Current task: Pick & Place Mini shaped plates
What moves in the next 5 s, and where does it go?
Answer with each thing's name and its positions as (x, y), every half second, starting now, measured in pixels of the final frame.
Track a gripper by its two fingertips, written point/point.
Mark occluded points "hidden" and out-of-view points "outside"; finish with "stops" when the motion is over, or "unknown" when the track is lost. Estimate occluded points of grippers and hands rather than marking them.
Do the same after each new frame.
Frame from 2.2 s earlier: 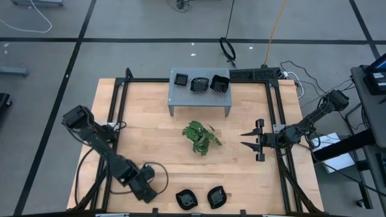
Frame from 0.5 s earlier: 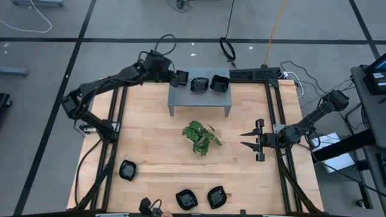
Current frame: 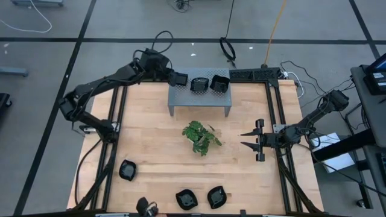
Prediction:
black leaf-shaped plate: (127, 170) (127, 170) (127, 170) hidden hidden (145, 155) (167, 120) (184, 100) (197, 85) stops
robot's left gripper: (175, 71)/(178, 73) (162, 124)/(165, 130) (140, 170)/(145, 174) (129, 175)/(138, 178) (131, 173)/(135, 175) (145, 172)/(145, 172) (172, 131)/(172, 131) (195, 94)/(195, 95) (200, 91)/(200, 91) (199, 87)/(201, 92) (200, 113)/(203, 118)

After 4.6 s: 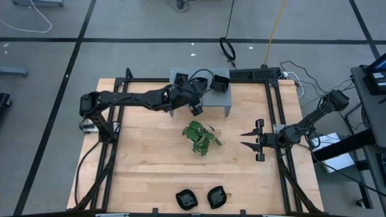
black leaf-shaped plate: (186, 200) (186, 200) (186, 200) (186, 200) (186, 200) (186, 200) (188, 199) (190, 197) (194, 171) (199, 137) (202, 102)
robot's left gripper: (200, 88)/(203, 93) (200, 124)/(201, 130) (189, 162)/(189, 168) (181, 187)/(178, 193) (177, 198)/(172, 202) (181, 200)/(176, 202) (183, 200)/(178, 203) (183, 199)/(181, 200) (182, 201)/(182, 201) (195, 166)/(195, 166) (200, 112)/(200, 112)

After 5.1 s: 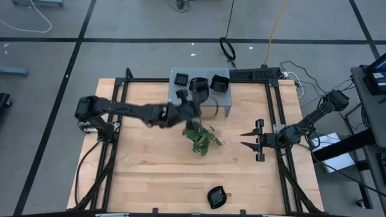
black leaf-shaped plate: (200, 92) (198, 83) stops
robot's left gripper: (200, 104)/(200, 104) (196, 90)/(197, 90) (197, 92)/(197, 92) (195, 88)/(196, 91) (200, 92)/(204, 100) (203, 125)/(206, 134) (200, 147)/(201, 157) (195, 162)/(195, 173) (193, 168)/(192, 179) stops
robot's right gripper: (241, 142)/(241, 136) (241, 142)/(241, 136) (241, 142)/(241, 136) (241, 142)/(241, 136) (241, 142)/(241, 135) (237, 157)/(235, 150) (227, 179)/(223, 171) (219, 189)/(216, 182) (215, 194)/(211, 189) (216, 193)/(215, 192) (217, 190)/(217, 190)

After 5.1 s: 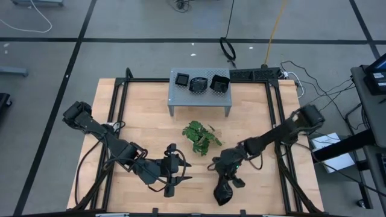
black leaf-shaped plate: (223, 193) (214, 153) (205, 112) (200, 87) stops
robot's left gripper: (192, 167)/(192, 178) (193, 166)/(192, 177) (195, 159)/(195, 170) (196, 158)/(196, 168) (196, 155)/(197, 166) (196, 155)/(197, 166) (193, 156)/(191, 167) (179, 144)/(179, 155) (149, 121)/(148, 132) (140, 116)/(139, 126) (140, 115)/(140, 124)
robot's right gripper: (218, 187)/(218, 187) (214, 137)/(214, 137) (207, 91)/(207, 91) (202, 77)/(202, 77) (202, 74)/(202, 74) (203, 74)/(203, 70) (223, 72)/(224, 66) (243, 89)/(245, 83) (245, 103)/(246, 97) (239, 113)/(240, 107) (239, 114)/(240, 109)

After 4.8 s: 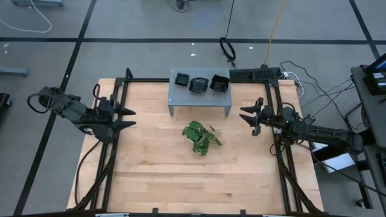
robot's left gripper: (138, 115)/(138, 124) (148, 124)/(147, 132) (153, 134)/(151, 142) (156, 130)/(155, 137) (157, 128)/(156, 135) (155, 112)/(156, 119) (150, 103)/(152, 110) (151, 106)/(153, 113) stops
robot's right gripper: (240, 114)/(240, 109) (239, 115)/(240, 110) (239, 115)/(240, 110) (238, 117)/(239, 112) (238, 117)/(239, 112) (238, 118)/(239, 112) (238, 118)/(239, 112) (238, 118)/(239, 112) (240, 114)/(241, 109) (245, 107)/(246, 102) (245, 106)/(247, 101)

